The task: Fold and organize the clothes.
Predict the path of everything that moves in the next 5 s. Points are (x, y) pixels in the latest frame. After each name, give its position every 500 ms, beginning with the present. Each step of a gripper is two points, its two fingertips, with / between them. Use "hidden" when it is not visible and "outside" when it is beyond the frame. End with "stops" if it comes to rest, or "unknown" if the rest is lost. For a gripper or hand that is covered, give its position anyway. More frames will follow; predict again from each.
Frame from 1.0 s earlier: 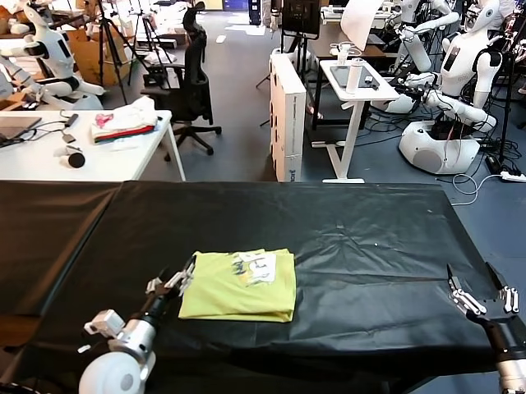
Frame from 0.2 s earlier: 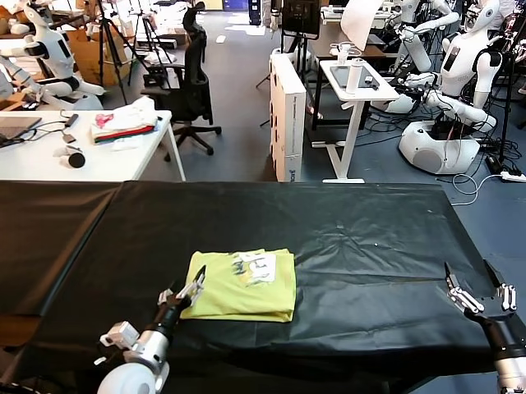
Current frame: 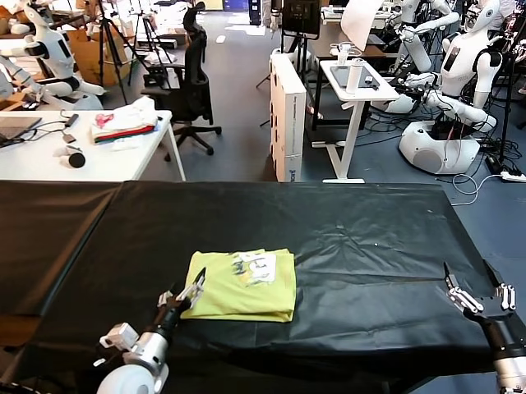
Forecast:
folded lime green T-shirt: (241, 286) (241, 286) (241, 286) (211, 281) (172, 273) (122, 255) (176, 264) (228, 264) (236, 266) (243, 268) (252, 268)
robot's left gripper: (184, 275)/(207, 267) (186, 279)/(208, 270) (193, 276)/(204, 272) (191, 268)/(195, 266) (148, 256)/(152, 255) (87, 222)/(93, 221) (188, 253)/(193, 252) (262, 254)/(266, 253) (241, 242)/(267, 237) (202, 238)/(228, 233) (194, 241)/(221, 235)
robot's right gripper: (488, 258)/(447, 260) (485, 258)/(445, 260) (481, 258)/(441, 260) (476, 256)/(436, 258) (457, 254)/(420, 255) (445, 256)/(409, 258) (445, 260)/(409, 263) (408, 266)/(375, 271) (341, 276)/(314, 279) (295, 278)/(268, 282) (282, 273)/(263, 276)

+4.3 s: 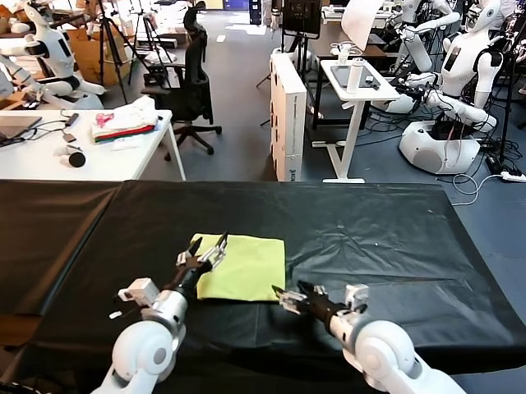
folded lime green T-shirt: (240, 268) (249, 268) (258, 268) (270, 268) (298, 267) (321, 267) stops
robot's left gripper: (208, 235)/(234, 229) (197, 241)/(223, 235) (193, 242)/(220, 236) (189, 246)/(216, 241) (184, 247)/(210, 241) (185, 249)/(212, 242) (181, 249)/(210, 244) (154, 253)/(189, 256) (131, 300)/(168, 304) (130, 317)/(167, 322) (129, 318)/(166, 322)
robot's right gripper: (307, 281)/(281, 284) (284, 273)/(260, 277) (283, 273)/(277, 274) (307, 267)/(305, 267) (351, 264)/(348, 263) (373, 268)/(370, 267) (402, 256)/(370, 258) (449, 256)/(408, 259) (454, 310)/(411, 311) (450, 327)/(407, 328) (450, 330)/(408, 330)

